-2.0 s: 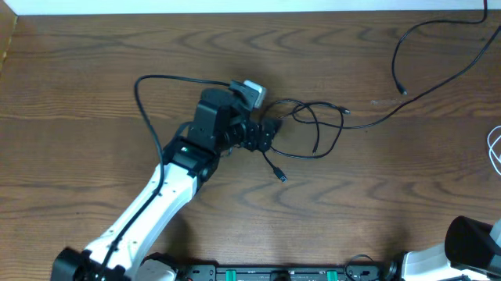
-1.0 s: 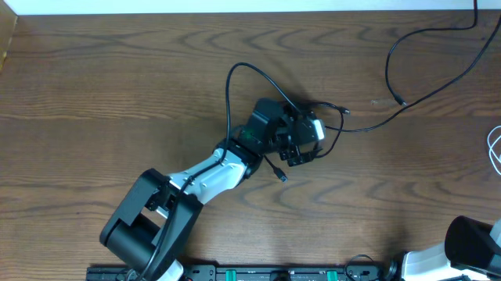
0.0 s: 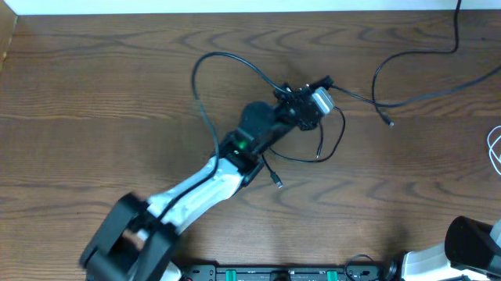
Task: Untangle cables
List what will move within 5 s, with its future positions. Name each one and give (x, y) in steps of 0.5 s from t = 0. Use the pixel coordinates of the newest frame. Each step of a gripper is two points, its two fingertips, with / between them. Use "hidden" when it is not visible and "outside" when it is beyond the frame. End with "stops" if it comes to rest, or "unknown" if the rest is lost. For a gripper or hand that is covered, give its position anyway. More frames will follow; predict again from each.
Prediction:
long black cable: (401, 84) (394, 106) (375, 119) (347, 120) (334, 123) (323, 125) (320, 127) (318, 128) (331, 118) (391, 82) (478, 17)
short black cable: (301, 137) (307, 146) (312, 151) stops
robot's left gripper: (330, 75)/(331, 76) (317, 60)/(319, 62) (308, 61)/(309, 63) (291, 52)/(292, 53) (291, 52)/(292, 53) (282, 52)/(284, 53) (281, 52)/(282, 53) (281, 51)/(283, 52) (265, 41)/(298, 75) (265, 50)/(295, 84) (255, 95)/(280, 128)
robot's right gripper: outside outside (362, 51)/(362, 51) (338, 69)/(338, 69) (316, 86)/(317, 86) (305, 94)/(309, 89) (296, 101)/(303, 88) (298, 98)/(298, 98) (315, 68)/(315, 68) outside outside

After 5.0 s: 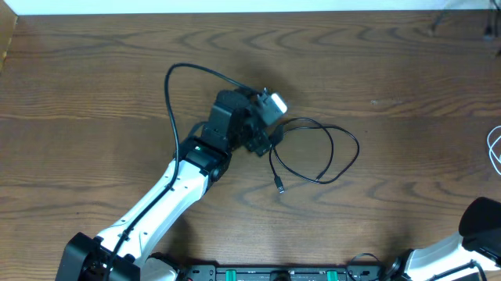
long black cable: (478, 17) (479, 112) (488, 54) (495, 84) (491, 81) stops
robot's left gripper: (255, 95)/(280, 128) (244, 127)/(266, 159) stops
robot's right gripper: outside outside outside outside (499, 58)/outside outside (404, 51)/(438, 44) (336, 94)/(354, 71) (308, 138)/(317, 110) (309, 143)/(316, 118) (314, 135)/(317, 125)

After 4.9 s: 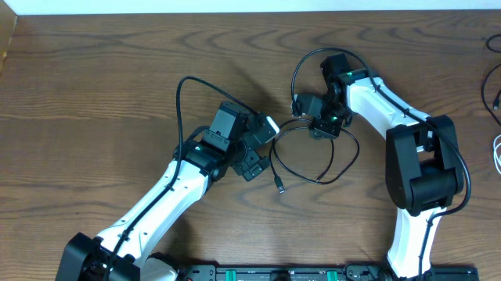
short black cable: (312, 152) (308, 155) (308, 149) (325, 101) (346, 59) (383, 43) hidden hidden hidden (490, 155) (490, 155)
robot's right gripper: (314, 136)/(317, 124) (316, 131)/(316, 131) (319, 125)/(319, 125) (330, 82)/(330, 82) (364, 33)/(364, 33) (441, 25)/(441, 25) outside outside outside outside (452, 24)/(488, 34)

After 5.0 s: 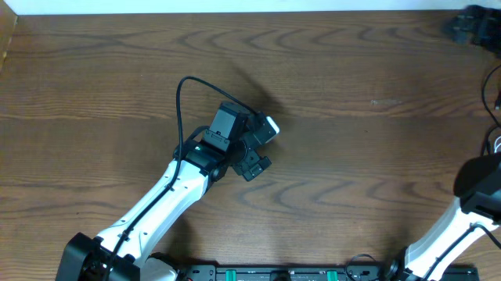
robot's left gripper: (244, 128)/(266, 159) (244, 128)/(266, 159) (244, 128)/(266, 159) (244, 128)/(266, 159) (242, 127)/(264, 158) (237, 138)/(259, 169) (224, 147)/(248, 178) (189, 144)/(225, 161) (158, 125)/(203, 135) (148, 128)/(196, 138) (147, 147)/(190, 151)
robot's right gripper: (452, 24)/(488, 34) (364, 30)/(400, 28) (332, 39)/(367, 33) stops

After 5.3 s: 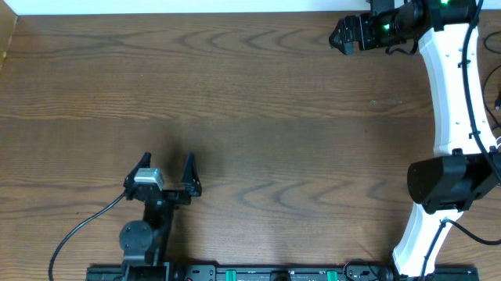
robot's right gripper: (331, 40)/(366, 34) (331, 40)/(367, 34) (331, 40)/(367, 34) (331, 40)/(367, 33) (332, 40)/(367, 33) (331, 37)/(368, 28) (331, 44)/(374, 28) (330, 86)/(370, 73) (343, 122)/(384, 110) (355, 143)/(398, 136) (359, 159)/(402, 154)

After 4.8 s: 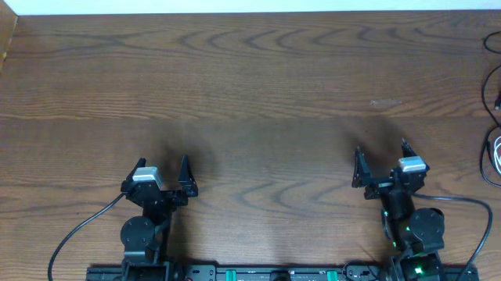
robot's right gripper: (358, 151)/(400, 145) (363, 159)/(406, 155) (367, 158)/(411, 155) (369, 158)/(413, 155) (376, 156)/(420, 156) stops

